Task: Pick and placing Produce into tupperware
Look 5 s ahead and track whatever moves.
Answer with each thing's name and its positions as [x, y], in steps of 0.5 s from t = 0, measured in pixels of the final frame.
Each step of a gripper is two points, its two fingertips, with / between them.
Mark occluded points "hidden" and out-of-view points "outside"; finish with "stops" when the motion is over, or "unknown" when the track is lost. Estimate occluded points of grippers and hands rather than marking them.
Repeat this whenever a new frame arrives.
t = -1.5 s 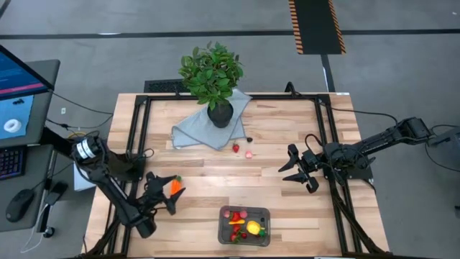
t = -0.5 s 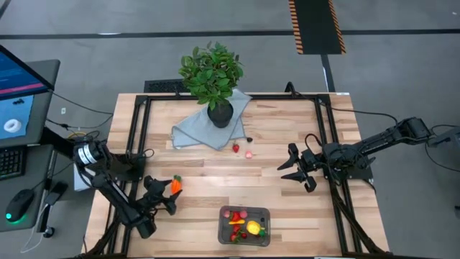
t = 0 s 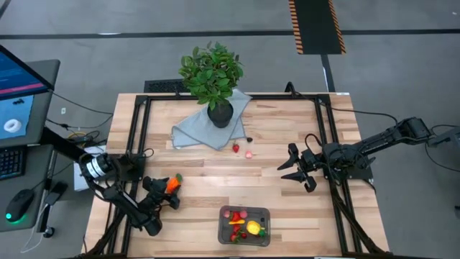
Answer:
orange toy carrot: [173, 184] [178, 185] [183, 185] [202, 192] [225, 211] [237, 225] [238, 225] [235, 226] stops
robot's left gripper: [170, 177]/[180, 185] [172, 179]/[179, 184] [181, 180]/[186, 185] [201, 186]/[207, 192] [229, 204]/[233, 213] [237, 219]/[238, 229] [240, 215]/[241, 224] [241, 212]/[243, 229] [244, 221]/[242, 239] [242, 224]/[236, 243] [212, 204]/[204, 223]

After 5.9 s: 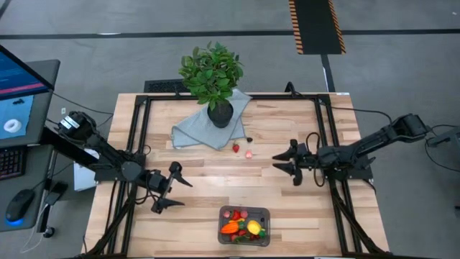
small pink fruit: [249, 155] [249, 155] [249, 155] [249, 155] [247, 155] [241, 156] hidden hidden [257, 147] hidden [259, 147]
robot's left gripper: [193, 187]/[186, 204] [190, 174]/[187, 191] [190, 170]/[188, 187] [184, 163]/[181, 179] stops
robot's right gripper: [273, 165]/[273, 158] [257, 157]/[259, 151] [249, 154]/[252, 149] [248, 157]/[250, 152] [246, 159]/[248, 154] [240, 159]/[242, 155] [241, 164]/[243, 160] [239, 162]/[241, 157] [250, 152]/[256, 143] stops

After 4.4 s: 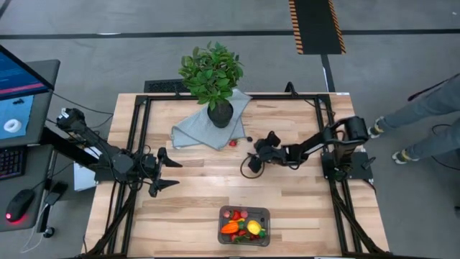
small pink fruit: hidden [259, 147] [266, 156] [270, 163] [269, 163] [268, 163] [263, 167] [258, 172] [244, 208] hidden [261, 240]
robot's right gripper: [249, 154]/[255, 145] [249, 153]/[255, 144] [259, 160]/[266, 150] [268, 164]/[275, 155] [266, 165]/[274, 157] [263, 165]/[271, 157] [264, 163]/[267, 160] [255, 167]/[257, 163] [239, 209]/[239, 204] [234, 230]/[233, 220] [232, 222]/[232, 210]

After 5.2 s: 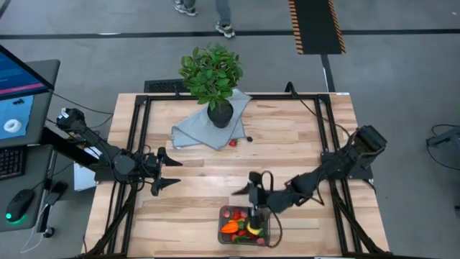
robot's right gripper: [232, 208]/[232, 195] [227, 174]/[232, 158] [232, 163]/[238, 146] [255, 152]/[260, 135] [262, 141]/[270, 131] [255, 142]/[264, 132] [248, 144]/[256, 133] stops

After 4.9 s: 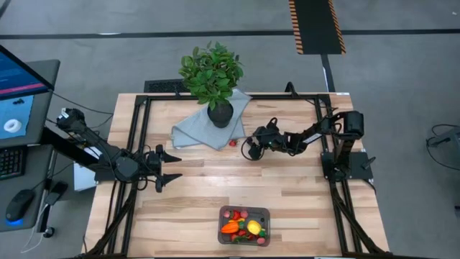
dark blackberry: [249, 140] [249, 139] [242, 163] [235, 187] [239, 207] [242, 227] [244, 240] stops
robot's right gripper: [247, 142]/[253, 134] [248, 140]/[250, 137] [240, 147]/[242, 143] [235, 189]/[235, 183] [240, 224]/[240, 218] [235, 230]/[233, 218] [232, 195]/[233, 181] [227, 158]/[232, 145] [234, 145]/[241, 133] stops

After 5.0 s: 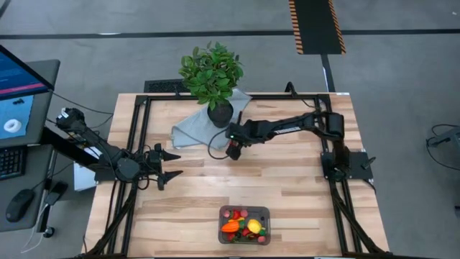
red strawberry: [233, 143] [233, 143] [228, 146] [220, 151] [218, 176] [203, 189] [176, 191] [160, 191] hidden [162, 198] [162, 198]
robot's left gripper: [181, 157]/[183, 171] [181, 157]/[183, 171] [181, 157]/[183, 171] [181, 157]/[183, 171] [181, 158]/[183, 171] [181, 159]/[183, 172] [180, 154]/[183, 167] [182, 177]/[176, 192] [180, 177]/[174, 191] [181, 171]/[178, 185] [181, 167]/[180, 180]
robot's right gripper: [231, 147]/[240, 135] [232, 148]/[238, 138] [231, 149]/[234, 144] [223, 154]/[224, 151] [217, 176]/[218, 172] [233, 219]/[233, 214] [231, 217]/[232, 212] [225, 215]/[225, 210] [229, 219]/[229, 213] [233, 220]/[233, 214] [247, 251]/[242, 246]

